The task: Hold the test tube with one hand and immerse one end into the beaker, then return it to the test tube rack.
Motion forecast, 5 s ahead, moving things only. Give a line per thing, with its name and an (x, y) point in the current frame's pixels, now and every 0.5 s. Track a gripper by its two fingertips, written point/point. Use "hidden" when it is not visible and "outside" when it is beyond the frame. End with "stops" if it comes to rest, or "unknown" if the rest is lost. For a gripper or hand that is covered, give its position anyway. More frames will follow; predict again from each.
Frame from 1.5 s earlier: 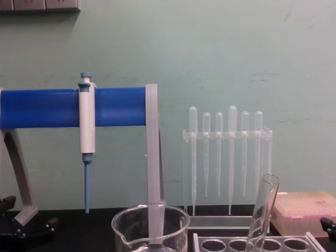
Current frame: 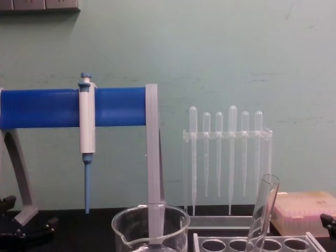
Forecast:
glass test tube: (256, 237) (256, 237) (256, 237) (256, 237) (256, 237) (256, 237) (256, 237) (256, 237) (256, 237) (257, 232) (255, 213)
robot's right gripper: (327, 221)/outside (335, 197)/outside outside outside/(314, 211) (273, 239)/(281, 201) (255, 225)/(267, 192) (243, 226)/(256, 194) (242, 224)/(255, 194) (244, 216)/(252, 199) (249, 211)/(252, 203) (247, 187)/(251, 180)

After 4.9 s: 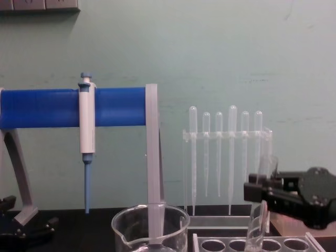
glass test tube: (258, 219) (243, 189) (227, 159) (212, 128) (202, 120) stops
robot's right gripper: (248, 193)/(252, 185) (242, 158)/(245, 152) (227, 114)/(231, 110) (203, 87)/(207, 84) (190, 79)/(195, 76) stops

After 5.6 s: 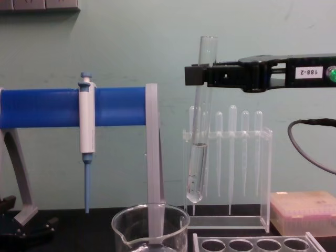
glass test tube: (201, 120) (201, 120) (201, 120) (196, 119) (174, 123) (154, 145) (158, 181) (160, 205) (160, 214) (161, 220) (162, 224)
robot's right gripper: (191, 79)/(196, 76) (191, 79)/(196, 76) (191, 79)/(196, 76) (191, 79)/(196, 76) (158, 75)/(164, 72) (138, 104)/(145, 100) (145, 145)/(151, 140) (146, 178)/(152, 172) (146, 185)/(152, 178) (146, 191)/(152, 184) (148, 198)/(154, 191)

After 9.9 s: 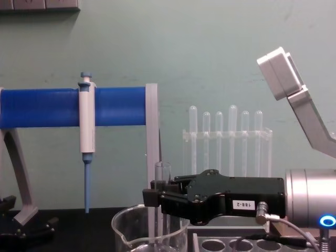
glass test tube: (162, 225) (162, 225) (162, 225) (162, 225) (162, 225) (162, 225) (162, 225) (162, 225) (162, 225) (162, 225) (170, 171)
robot's right gripper: (148, 198)/(154, 191) (148, 198)/(154, 191) (148, 198)/(154, 191) (148, 198)/(154, 191) (148, 198)/(154, 191) (148, 198)/(154, 191) (148, 198)/(154, 191) (148, 198)/(154, 191) (148, 198)/(154, 191) (148, 198)/(154, 191) (143, 152)/(149, 146)

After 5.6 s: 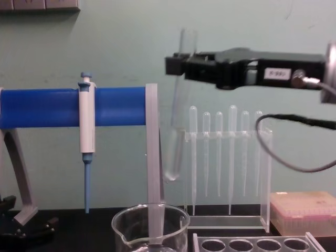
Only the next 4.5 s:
glass test tube: (180, 106) (242, 134) (259, 168) (258, 189) (256, 197) (254, 212) (253, 223) (253, 227) (254, 235) (251, 238)
robot's right gripper: (169, 68)/(175, 65) (235, 88)/(239, 83) (255, 140)/(259, 133) (250, 154)/(253, 147) (246, 163)/(251, 156) (243, 183)/(247, 175) (241, 196)/(245, 188) (240, 198)/(245, 190) (235, 195)/(249, 172) (260, 120)/(283, 104)

